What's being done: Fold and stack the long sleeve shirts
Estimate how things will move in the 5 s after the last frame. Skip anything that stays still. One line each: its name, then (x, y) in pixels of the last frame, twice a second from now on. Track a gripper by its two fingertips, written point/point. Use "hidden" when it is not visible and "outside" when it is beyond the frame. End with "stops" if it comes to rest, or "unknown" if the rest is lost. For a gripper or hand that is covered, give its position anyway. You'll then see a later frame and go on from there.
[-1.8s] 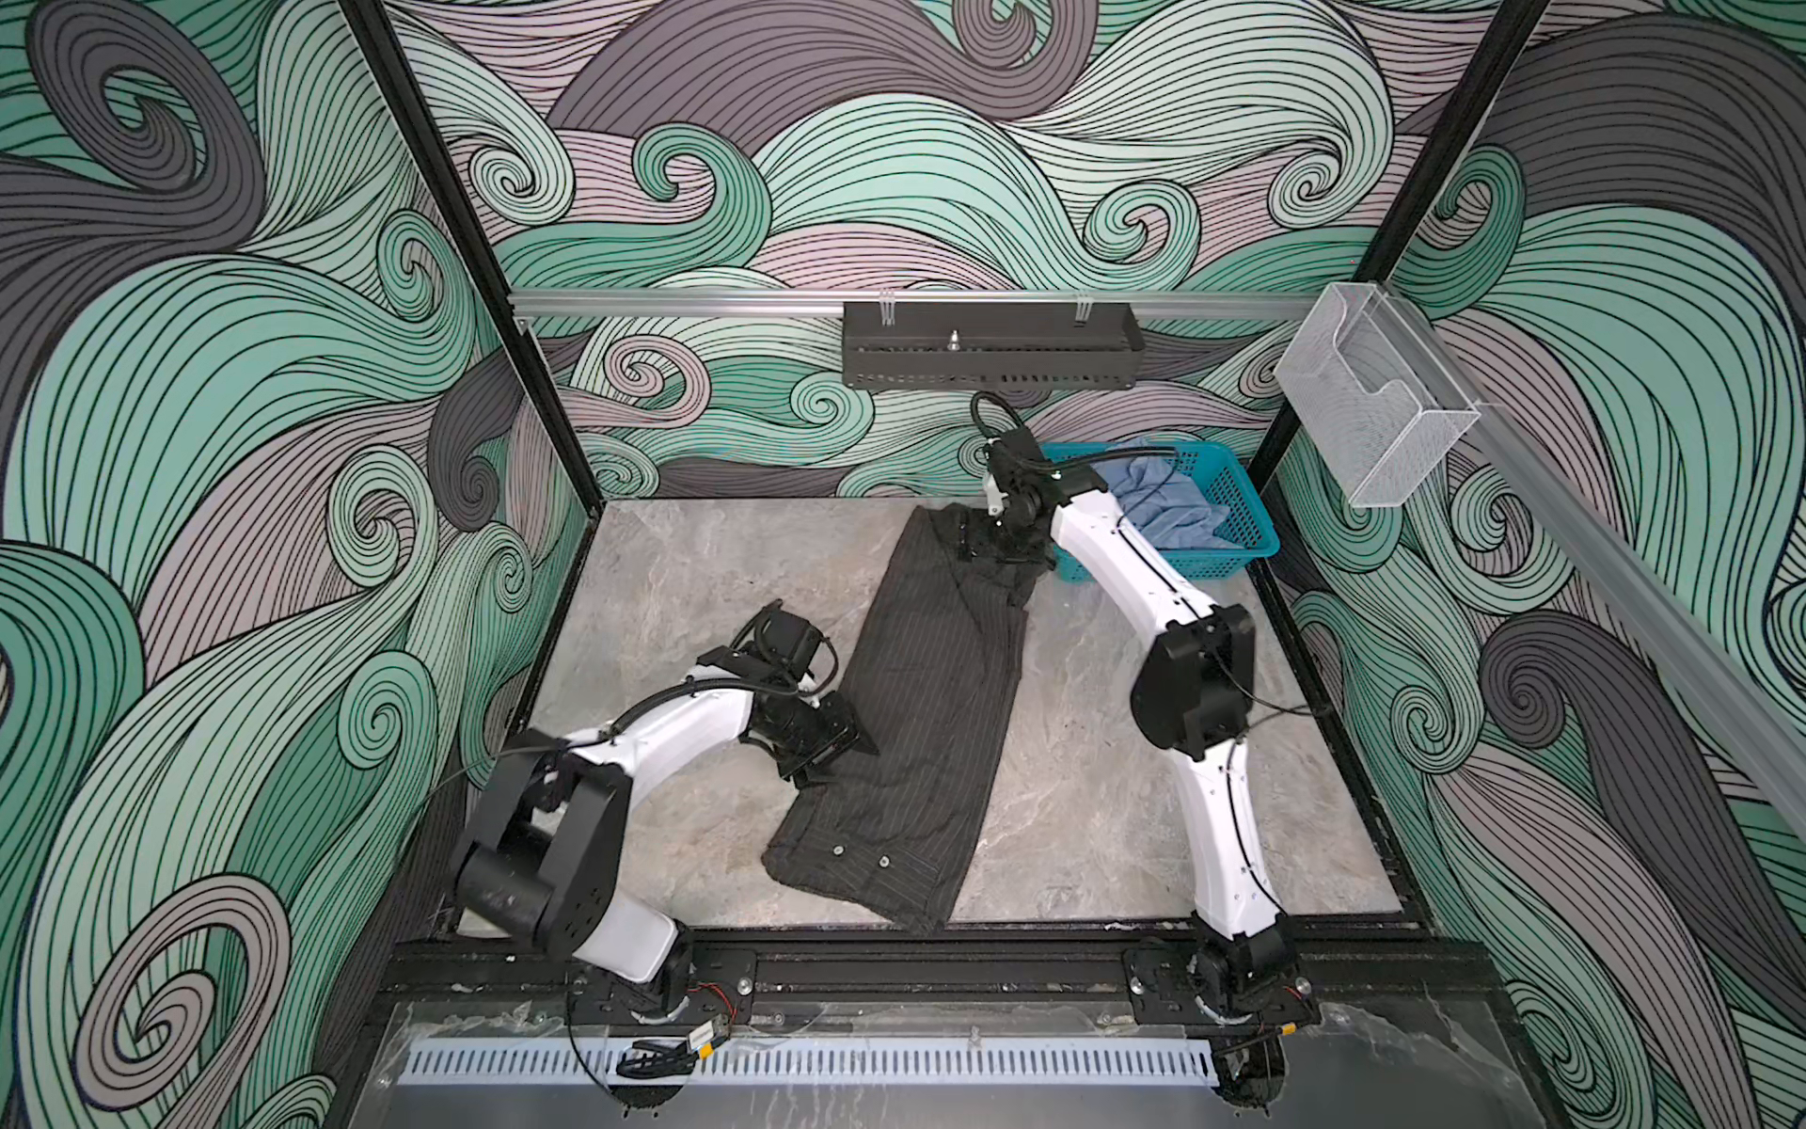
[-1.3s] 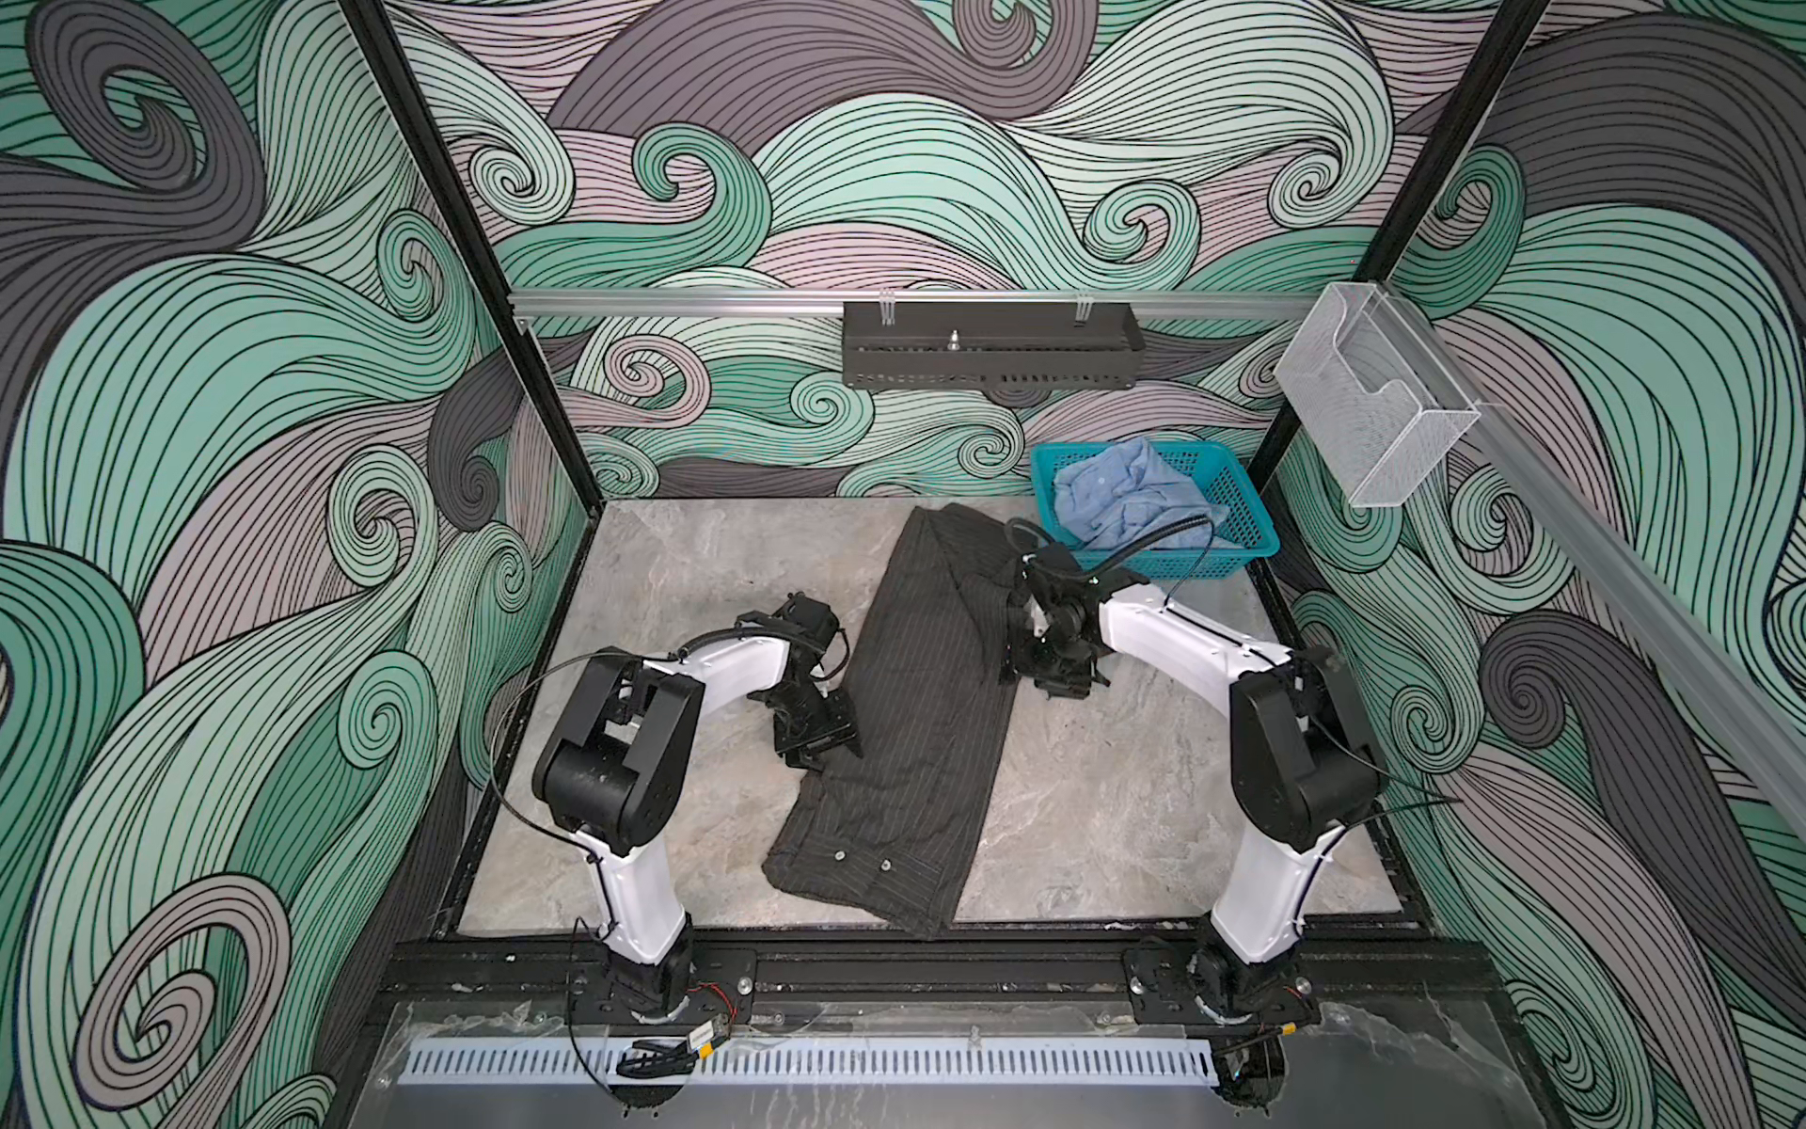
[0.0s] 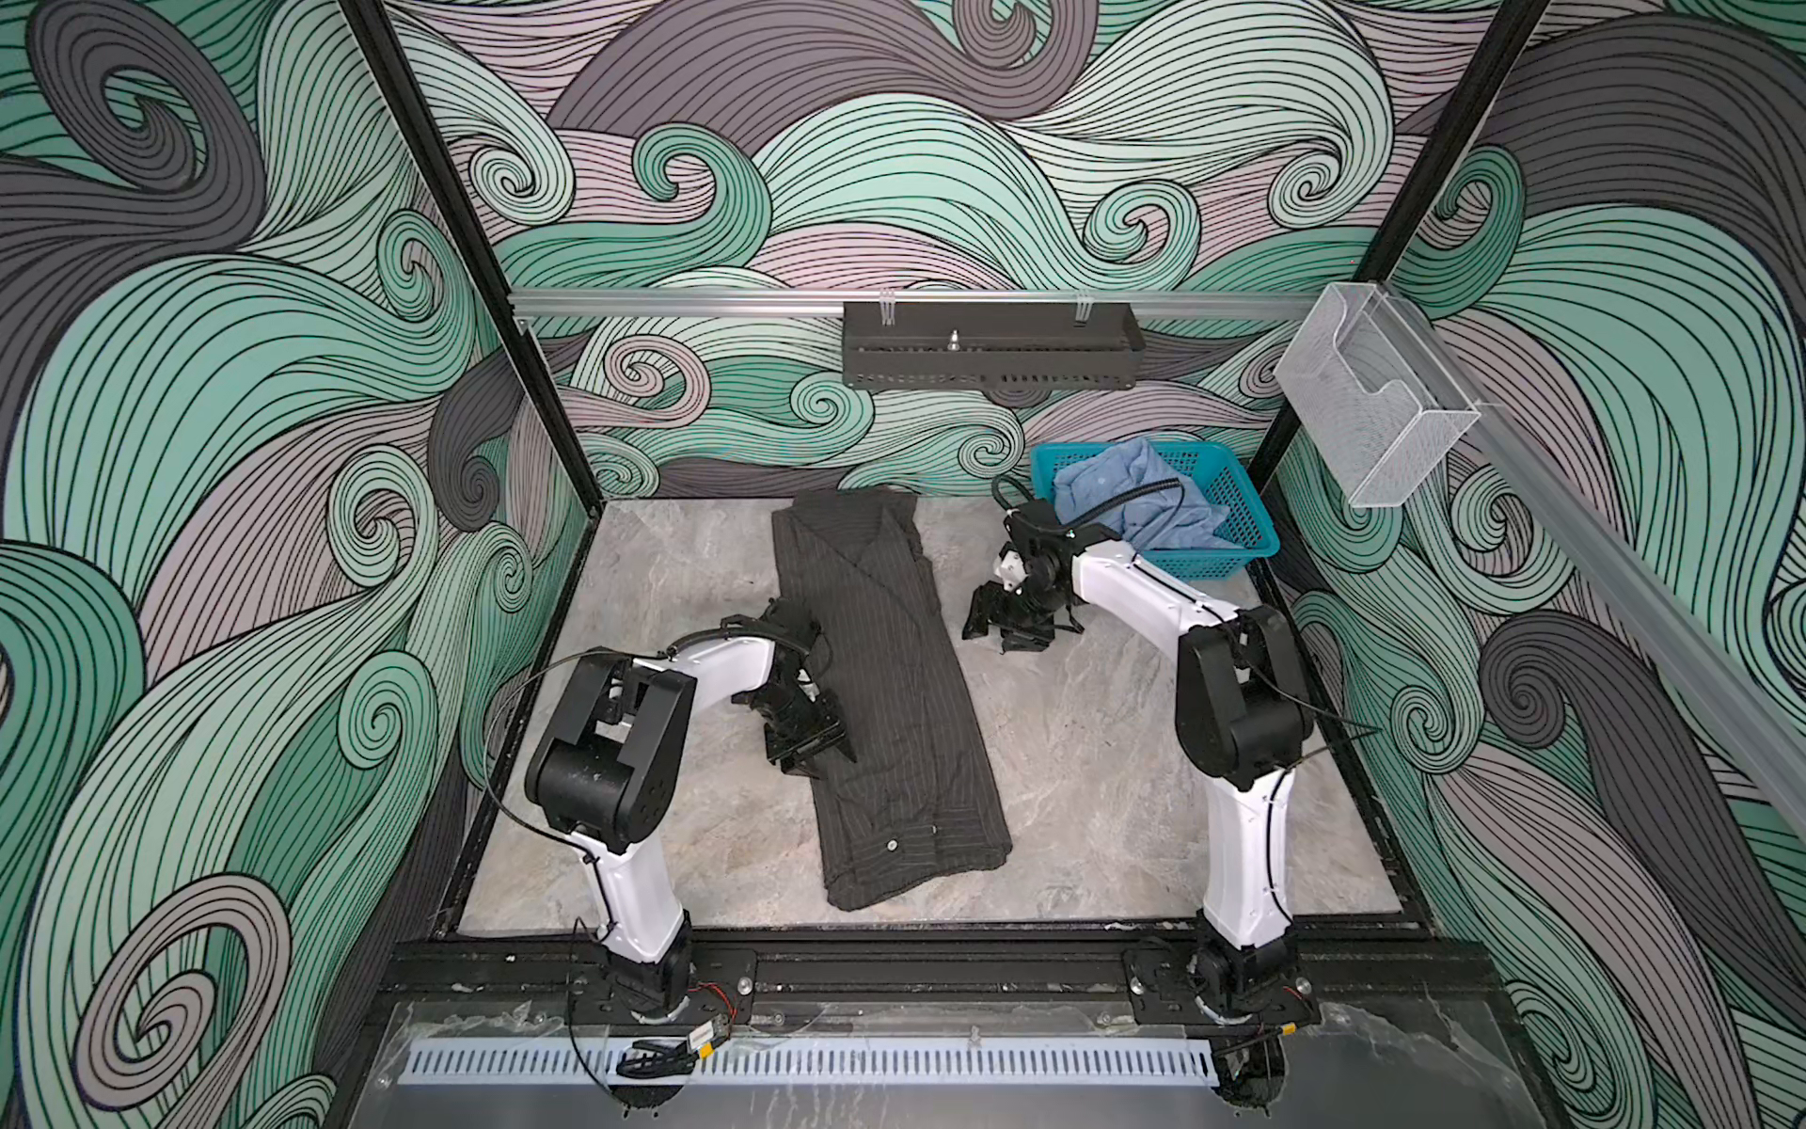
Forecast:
dark pinstriped long sleeve shirt: (889, 700) (879, 698) (878, 697) (878, 697) (869, 694) (869, 703) (887, 723) (890, 692) (886, 658) stops
robot's left gripper: (821, 775)/(852, 759) (781, 793)/(825, 769) (775, 900)/(819, 853) (811, 877)/(842, 833) (829, 866)/(846, 843) (831, 875)/(831, 874) (833, 901)/(833, 901) (850, 771)/(850, 771) (849, 695)/(849, 694) (850, 682)/(850, 682) (829, 674)/(847, 642)
robot's right gripper: (964, 636)/(1001, 647) (986, 765)/(1024, 777) (971, 815)/(1014, 829) (939, 814)/(979, 831) (917, 823)/(948, 836) (935, 852)/(936, 853) (964, 903)/(965, 903) (933, 782)/(933, 783) (914, 697)/(915, 698) (915, 666)/(916, 668) (930, 647)/(942, 670)

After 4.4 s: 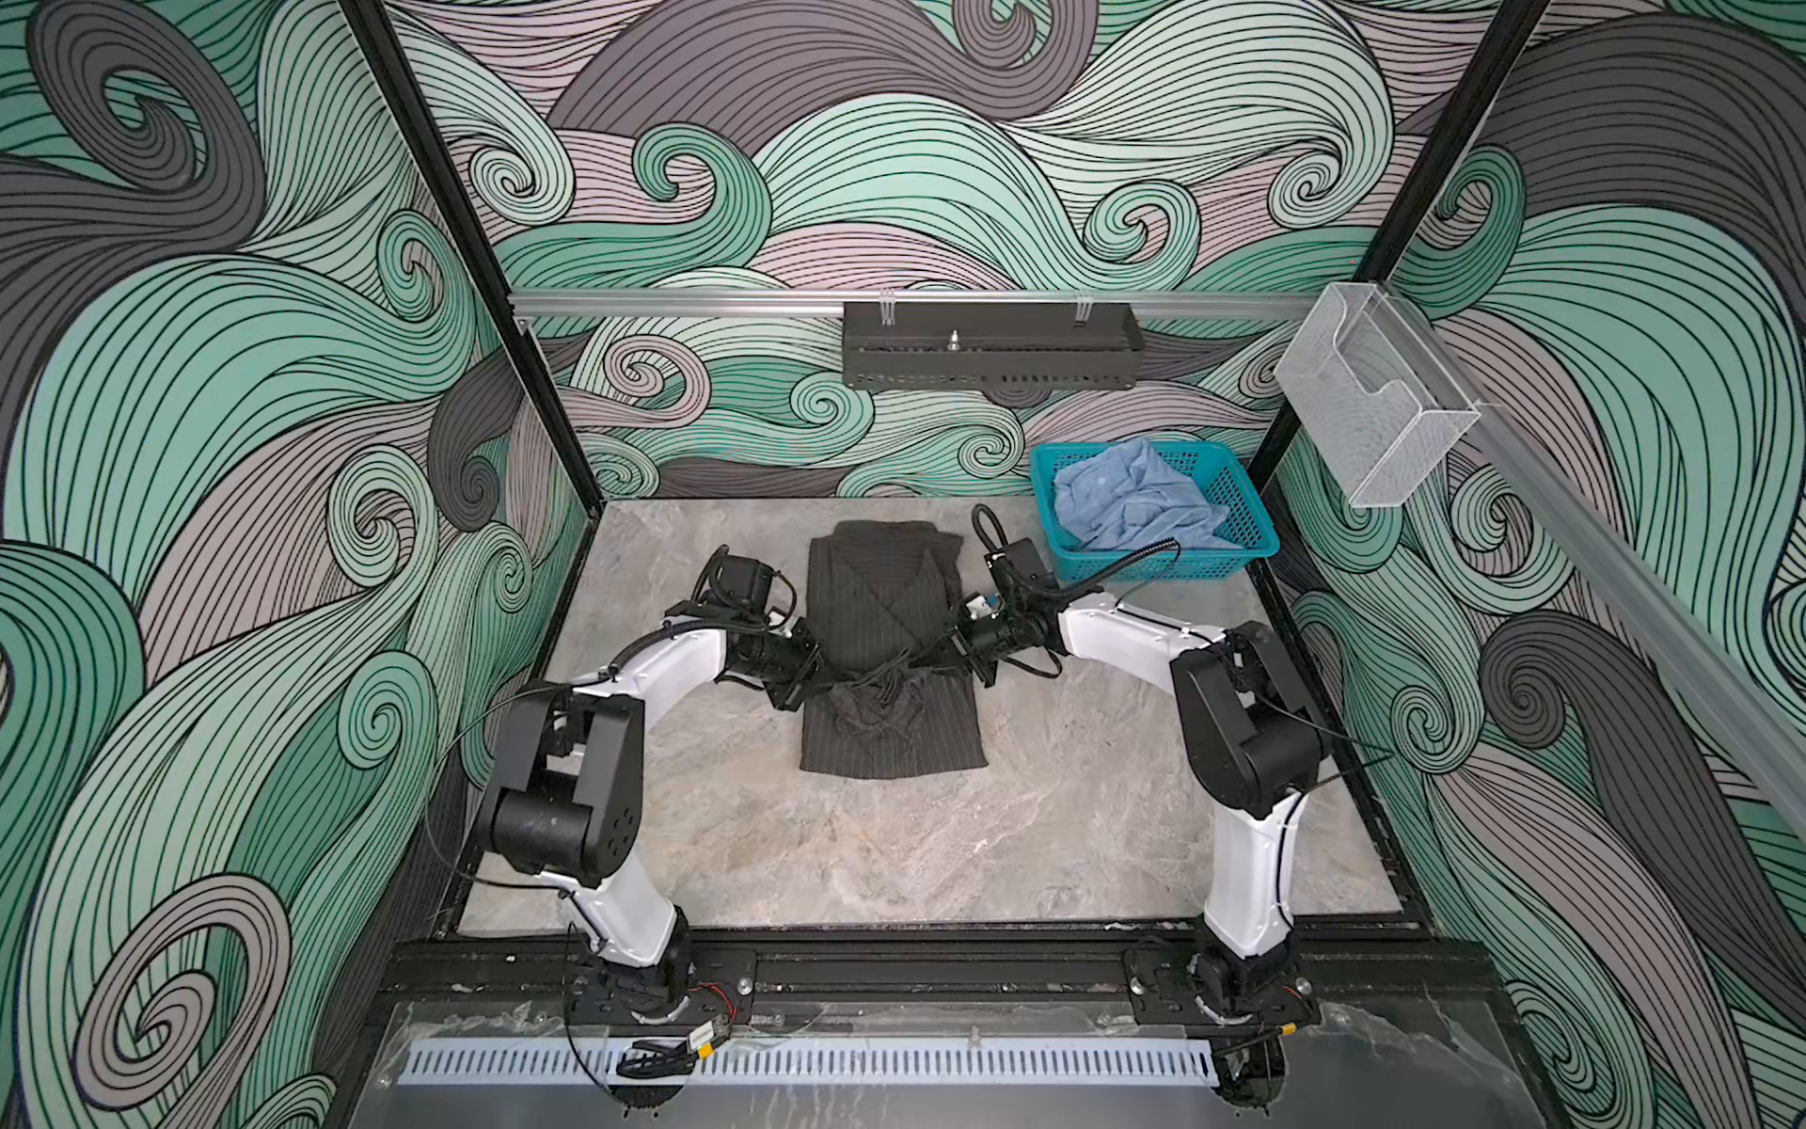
dark pinstriped long sleeve shirt: (889, 652) (891, 652) (892, 652) (892, 652) (894, 649) (880, 655) (875, 658) (875, 658) (878, 660) (885, 698) (898, 721)
robot's left gripper: (850, 680)/(851, 680) (833, 681)/(849, 652) (800, 675)/(824, 640) (854, 754)/(879, 727) (875, 754)/(899, 728) (821, 748)/(847, 722) (768, 719)/(796, 691) (806, 735)/(831, 701) (817, 747)/(840, 718) (766, 726)/(802, 703) (799, 677)/(824, 658)
robot's right gripper: (913, 665)/(914, 666) (929, 653)/(939, 672) (949, 634)/(969, 665) (913, 664)/(929, 674) (908, 579)/(932, 581) (939, 641)/(964, 643) (951, 735)/(981, 739) (911, 596)/(936, 593) (933, 603)/(956, 602) (967, 719)/(995, 719) (970, 733)/(999, 733)

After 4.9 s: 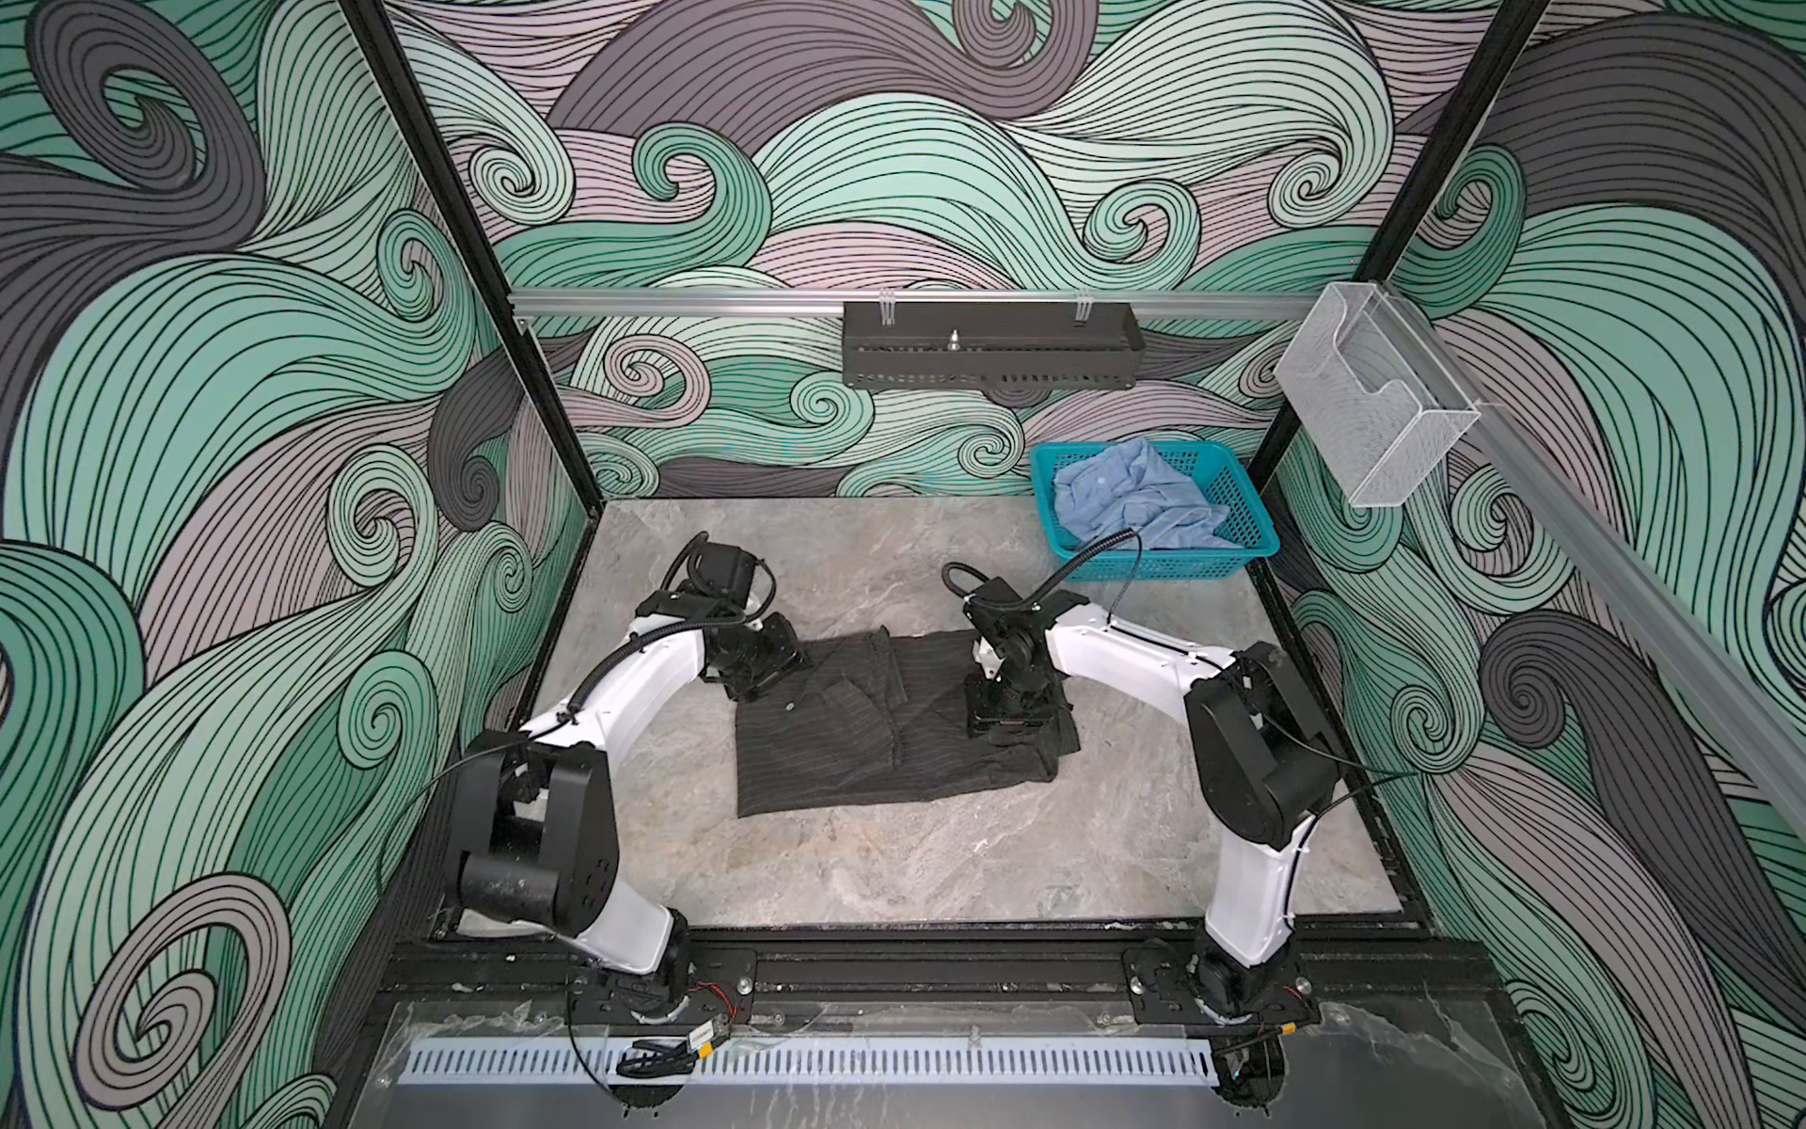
robot's left gripper: (788, 684)/(814, 664) (873, 725)/(897, 710) (829, 690)/(870, 666) (730, 778)/(765, 747) (740, 771)/(760, 752) (765, 758)/(770, 754) (756, 748)/(756, 748) (750, 735)/(750, 735) (800, 718)/(800, 718) (866, 711)/(867, 711) (860, 721)/(860, 721)
robot's right gripper: (970, 735)/(1000, 735) (980, 742)/(1009, 743) (961, 713)/(991, 715) (910, 700)/(912, 701) (912, 720)/(913, 721) (909, 722)/(910, 722) (900, 720)/(909, 723) (877, 715)/(881, 716) (859, 741)/(861, 742) (855, 733)/(858, 735) (906, 678)/(924, 686)

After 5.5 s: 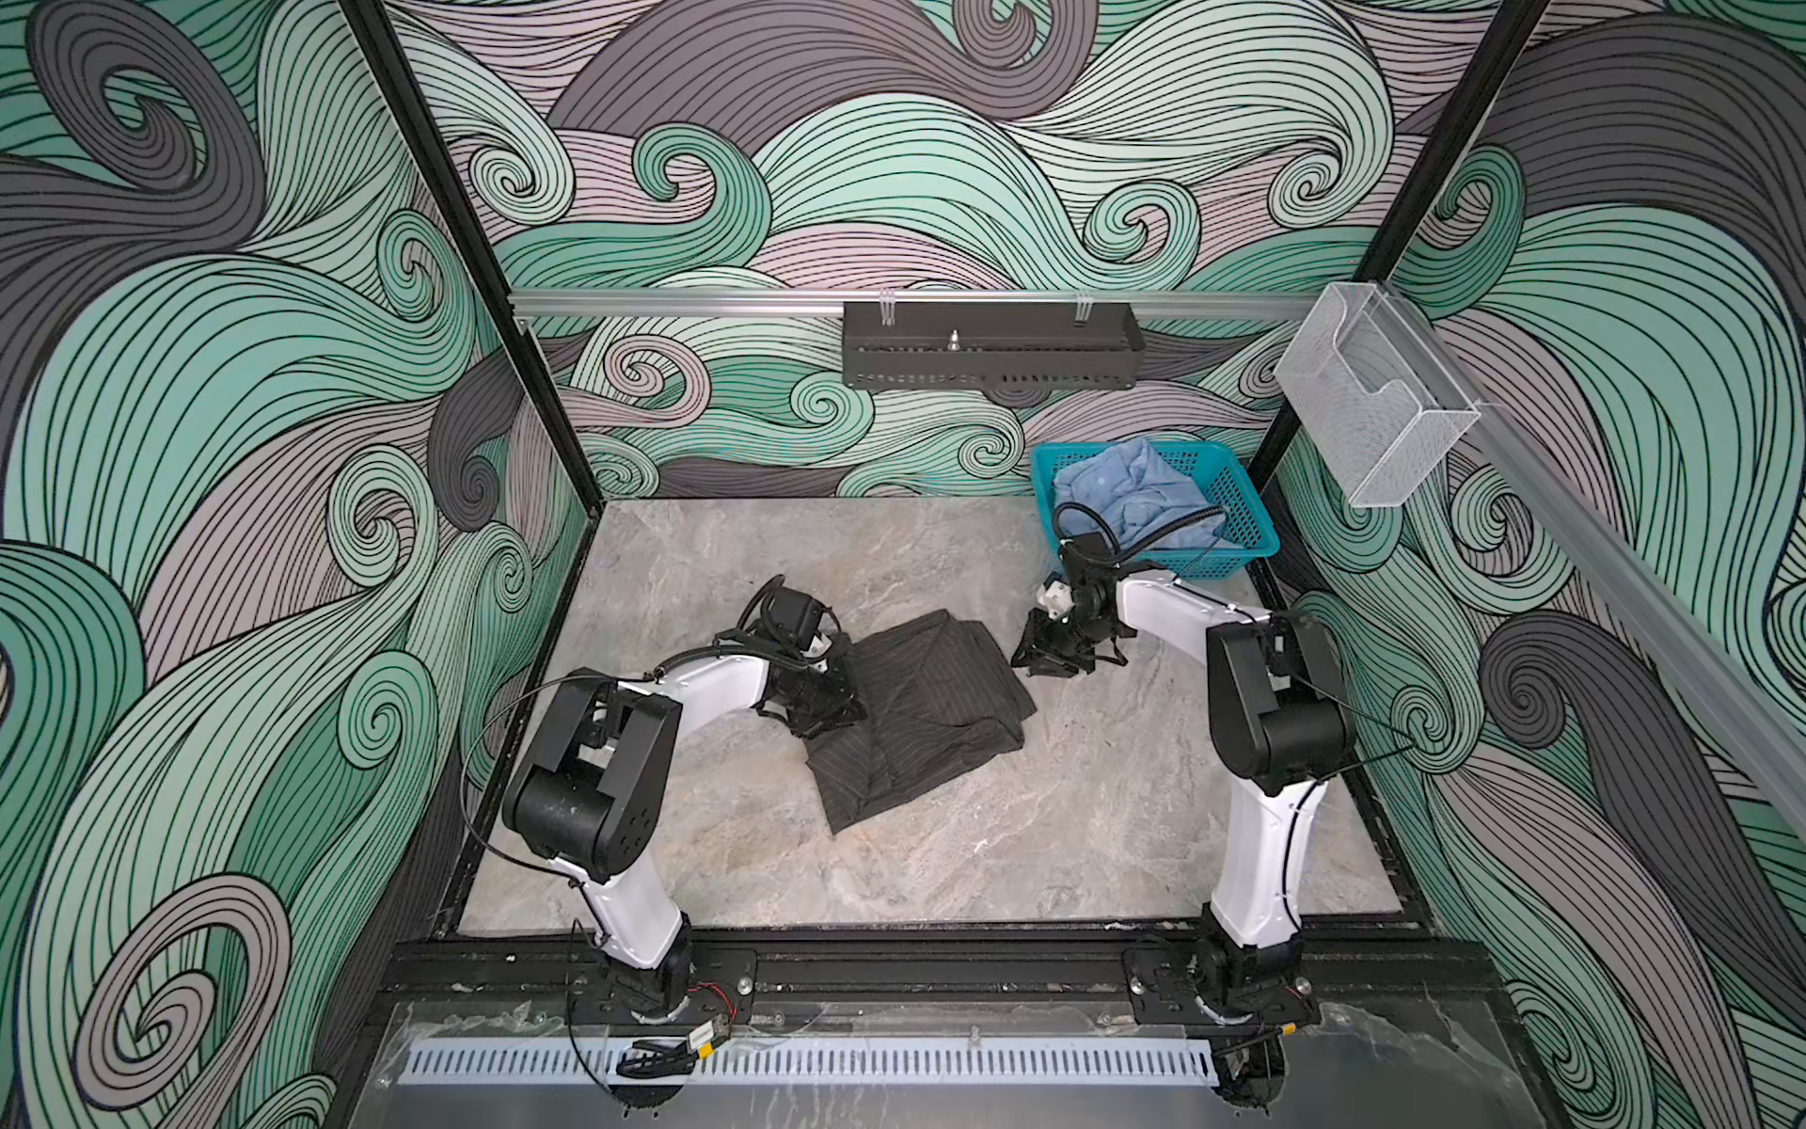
dark pinstriped long sleeve shirt: (911, 717) (928, 710) (944, 704) (953, 701) (925, 716) (899, 724) (891, 725) (895, 725) stops
robot's left gripper: (863, 716)/(864, 716) (905, 670)/(905, 669) (961, 660)/(961, 660) (996, 671)/(996, 670) (960, 708)/(961, 708) (924, 704)/(925, 704) (930, 703)/(930, 703) (954, 690)/(955, 690) (943, 696)/(964, 681) (900, 652)/(929, 633) (842, 718)/(874, 701)
robot's right gripper: (1012, 663)/(1029, 670) (1008, 683)/(1017, 687) (1010, 685)/(1018, 689) (1015, 688)/(1023, 691) (986, 712)/(994, 716) (957, 684)/(976, 695) (968, 704)/(980, 711) (962, 716)/(969, 720) (965, 714)/(975, 719) (971, 664)/(985, 668) (948, 728)/(960, 730)

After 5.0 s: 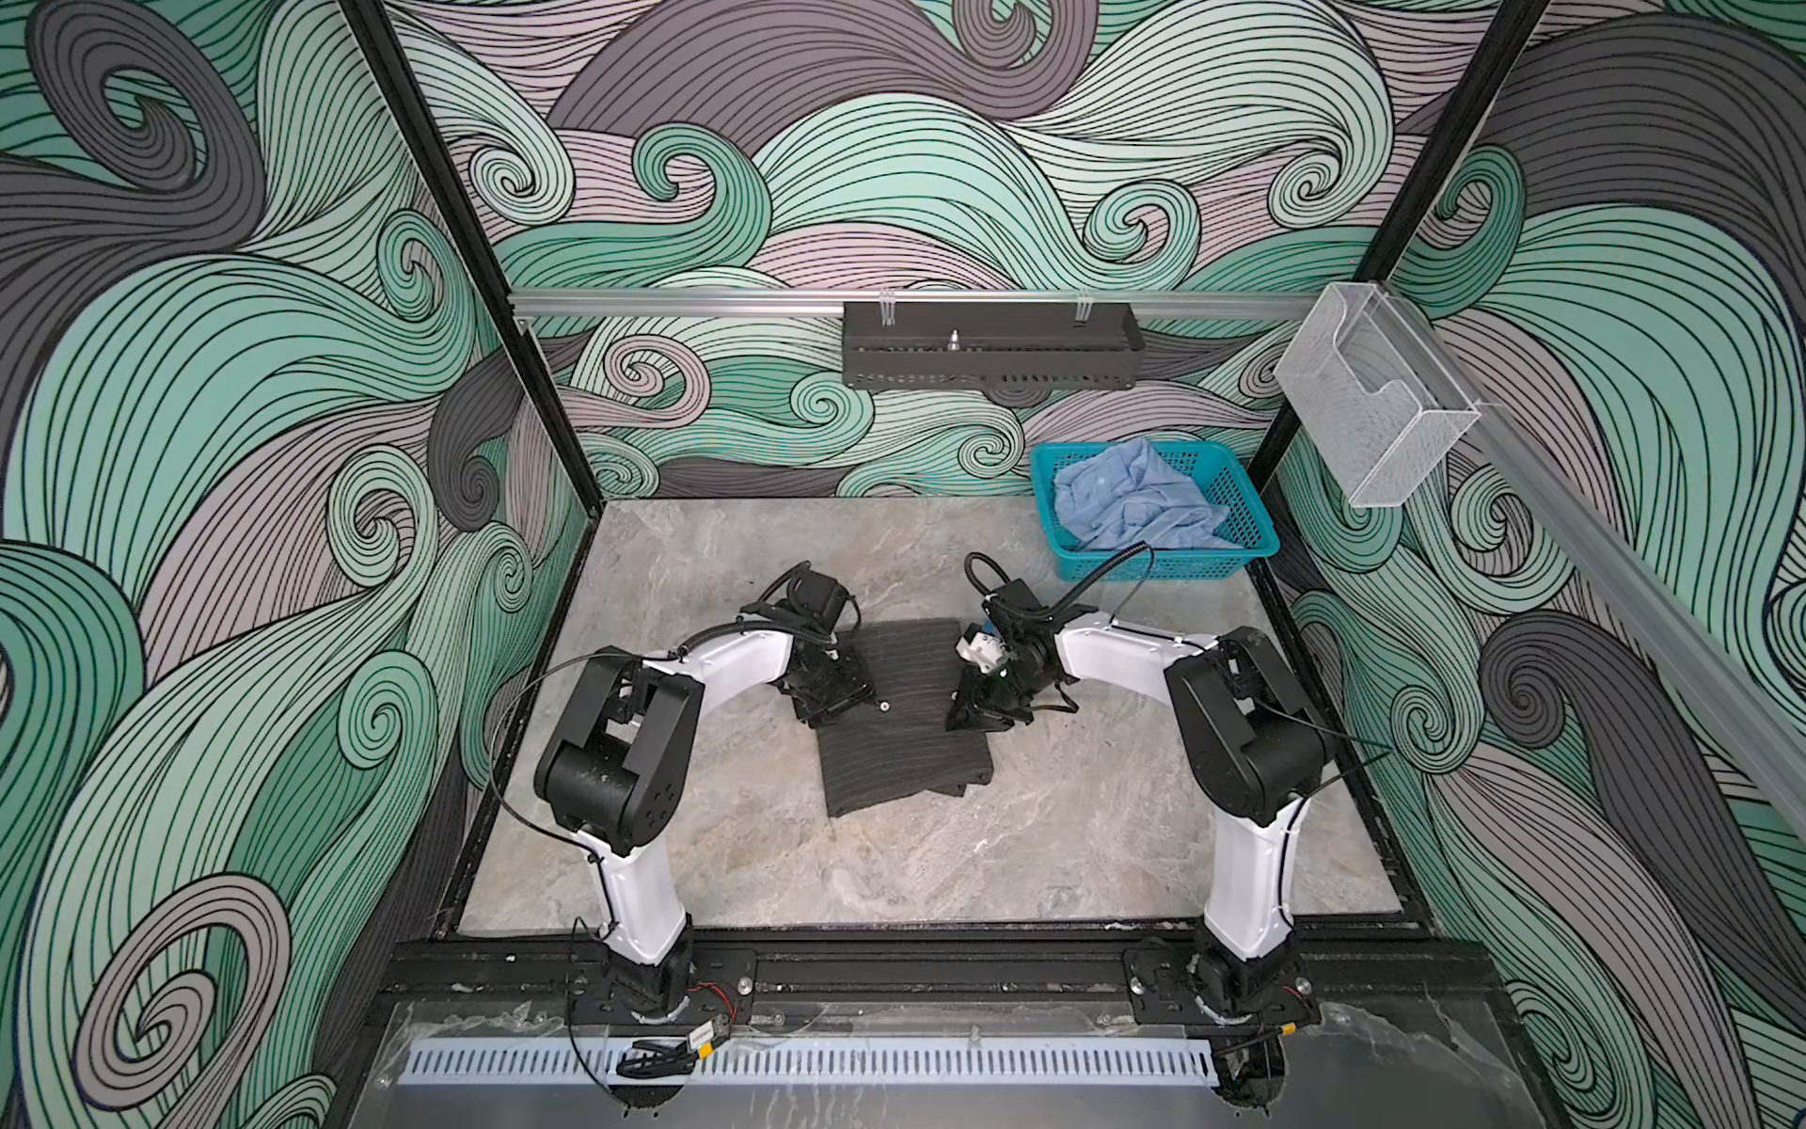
dark pinstriped long sleeve shirt: (903, 717) (895, 722) (886, 720) (883, 722) (869, 719) (867, 714) (866, 711) (880, 723) (966, 765) (998, 735) (975, 729)
robot's left gripper: (842, 718)/(874, 701) (830, 742)/(863, 724) (809, 715)/(852, 697) (846, 708)/(911, 747) (882, 748)/(934, 799) (880, 738)/(923, 785) (870, 749)/(892, 771) (876, 759)/(878, 760) (1014, 804)/(1016, 805) (959, 729)/(960, 728) (909, 746)/(910, 746)
robot's right gripper: (948, 728)/(960, 730) (936, 711)/(949, 713) (922, 668)/(947, 671) (1032, 639)/(1066, 645) (1089, 679)/(1124, 684) (1090, 685)/(1125, 690) (1092, 685)/(1127, 690) (1086, 681)/(1121, 686) (1096, 665)/(1131, 671) (1092, 659)/(1128, 667) (1064, 701)/(1099, 713)

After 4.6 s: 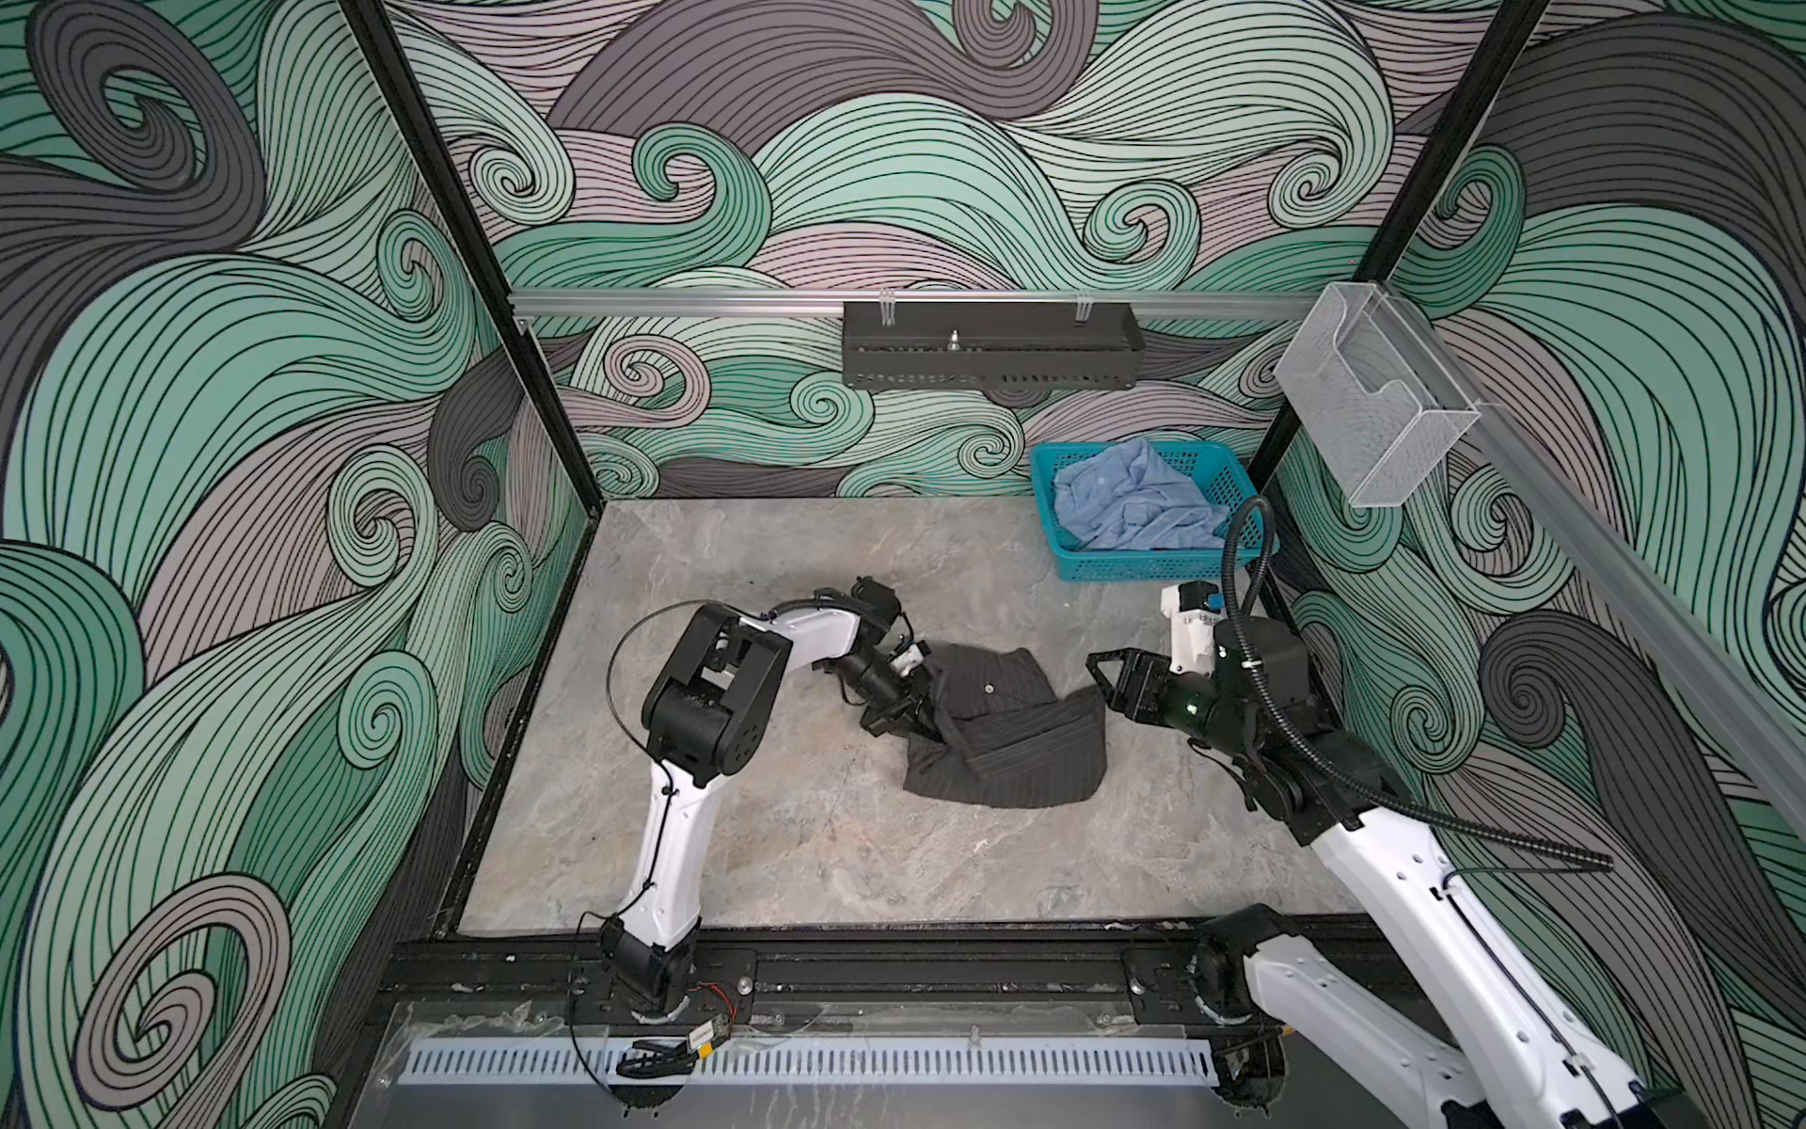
dark pinstriped long sleeve shirt: (1002, 731) (971, 728) (957, 728) (957, 728) (957, 728) (954, 714) (955, 709) (944, 702) (926, 708) stops
robot's left gripper: (944, 743)/(945, 742) (908, 747)/(909, 746) (861, 738)/(902, 716) (884, 733)/(932, 765) (935, 745)/(959, 809) (941, 732)/(950, 760) (939, 706)/(939, 706) (892, 629)/(892, 629) (861, 644)/(861, 644) (802, 692)/(845, 684) (854, 716)/(892, 698)
robot's right gripper: (1089, 659)/(1125, 667) (1060, 717)/(1095, 730) (1034, 743)/(1070, 755) (1029, 719)/(1065, 729) (1058, 693)/(1095, 706) (1061, 693)/(1097, 707) (1060, 694)/(1094, 707) (1047, 695)/(1081, 708) (1011, 687)/(1046, 698) (987, 667)/(1019, 673) (979, 733)/(993, 737)

